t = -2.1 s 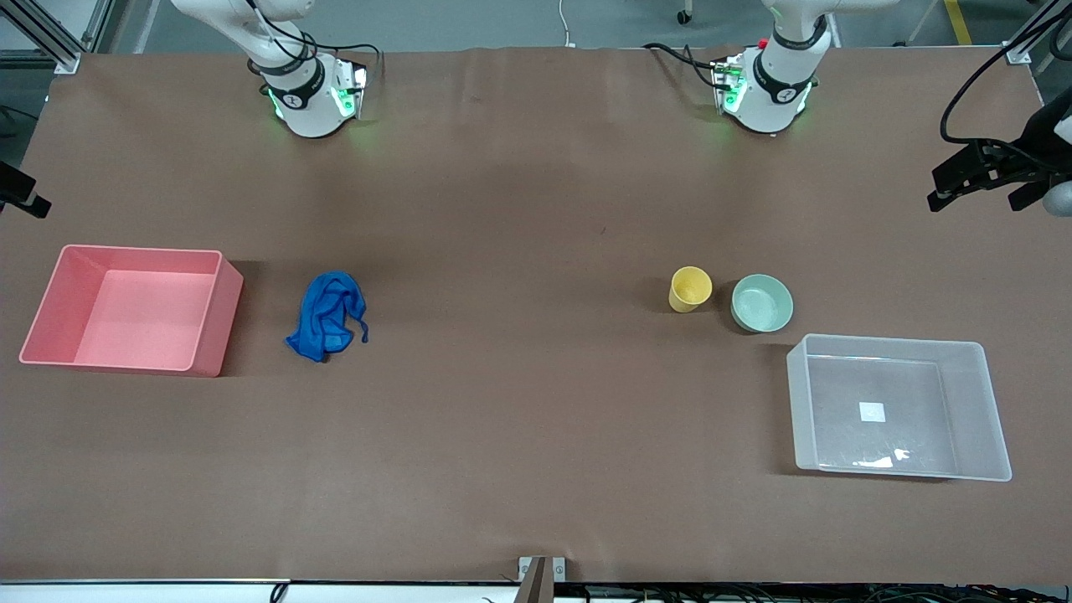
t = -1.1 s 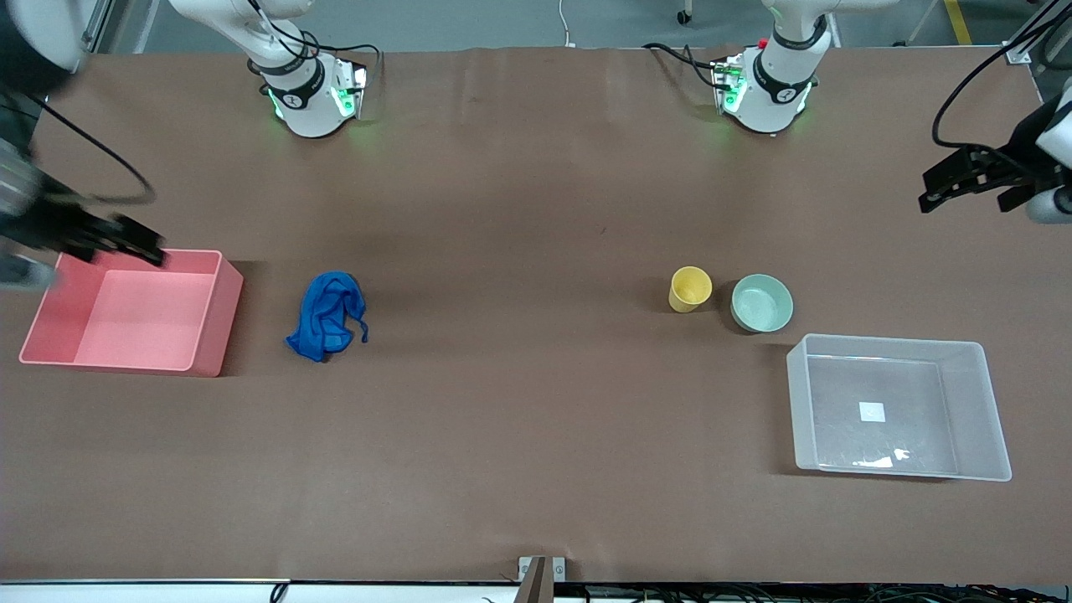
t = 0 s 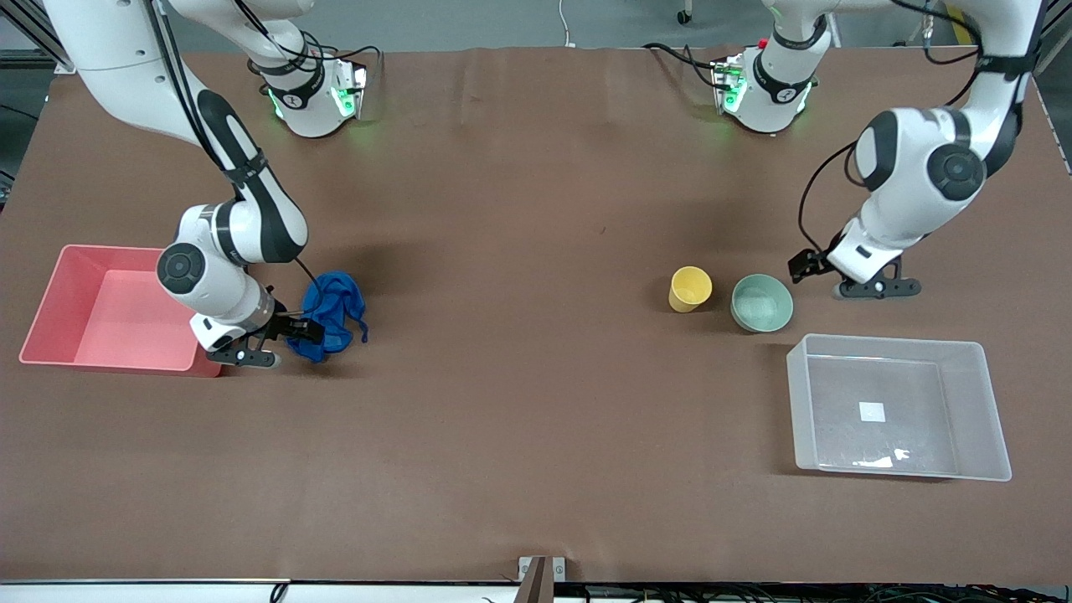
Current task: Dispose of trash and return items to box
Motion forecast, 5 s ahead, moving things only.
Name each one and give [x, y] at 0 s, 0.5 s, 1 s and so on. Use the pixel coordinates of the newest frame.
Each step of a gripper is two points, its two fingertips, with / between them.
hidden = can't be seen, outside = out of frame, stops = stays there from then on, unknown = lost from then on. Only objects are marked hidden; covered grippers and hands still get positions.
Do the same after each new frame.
blue cloth: [328, 315] [327, 311] [289, 298] [146, 281] [108, 295] [134, 305] [169, 309] [186, 312] stops
mint green bowl: [762, 303] [762, 303] [763, 302] [783, 295] [835, 323] [853, 359] [855, 393] [855, 414] stops
robot's left gripper: [796, 280]/[841, 278] [775, 302]/[815, 300] [782, 303]/[795, 302] [805, 303]/[806, 303] [870, 311]/[872, 310] [901, 397]/[903, 397] [893, 411]/[895, 411] [883, 416]/[887, 415] [896, 427]/[933, 426] [894, 338]/[955, 340] [773, 263]/[829, 265]
robot's right gripper: [276, 336]/[317, 339] [297, 330]/[318, 332] [279, 320]/[285, 321] [116, 300]/[122, 301] [69, 320]/[75, 320] [142, 318]/[156, 318] [95, 313]/[142, 313] [65, 262]/[122, 271] outside/[59, 190] stops

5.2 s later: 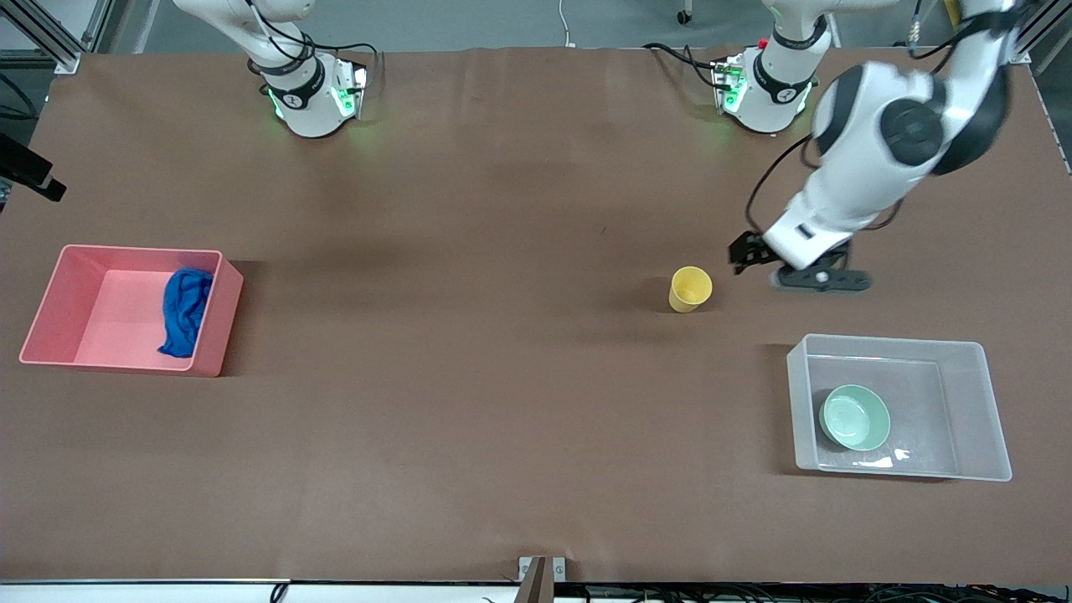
yellow cup: [690, 288] [690, 288] [690, 288] [684, 293] [679, 293] [747, 335] [820, 379] [870, 410] stops
robot's left gripper: [740, 269]/[793, 272] [692, 284]/[736, 288] [687, 297]/[708, 298] [697, 298]/[699, 298] [691, 298]/[693, 298] [744, 320]/[746, 320] [876, 379]/[878, 379] [889, 414]/[890, 414] [879, 412]/[886, 412] [891, 423]/[928, 422] [951, 352]/[1015, 355]

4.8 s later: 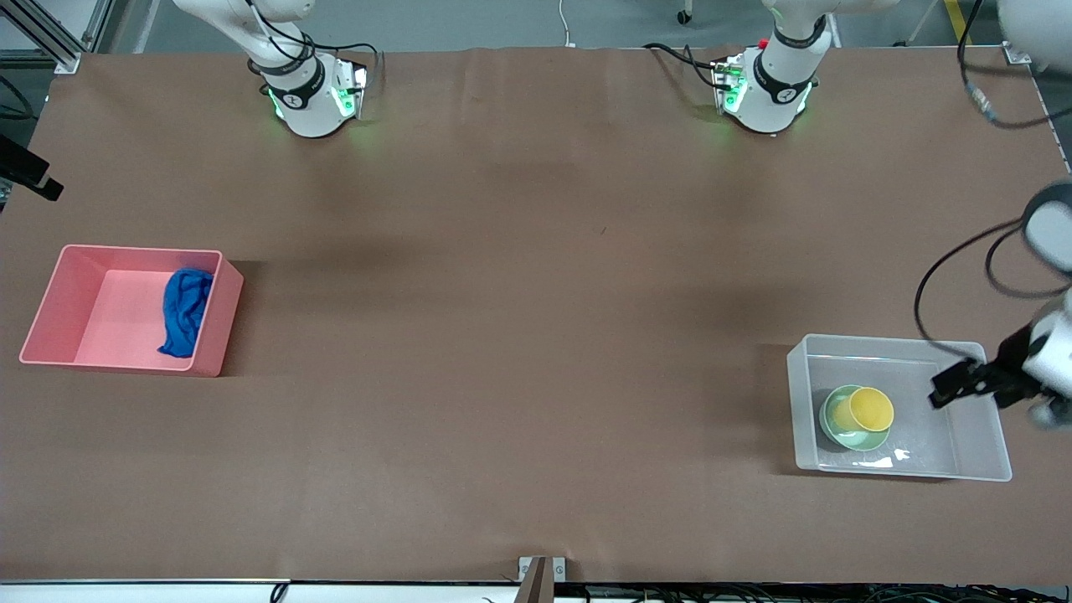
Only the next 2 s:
robot's left gripper: [933, 406]/[990, 405] [956, 266]/[1027, 273] [981, 196]/[1057, 202] [950, 193]/[1027, 196] [945, 199]/[1022, 202]

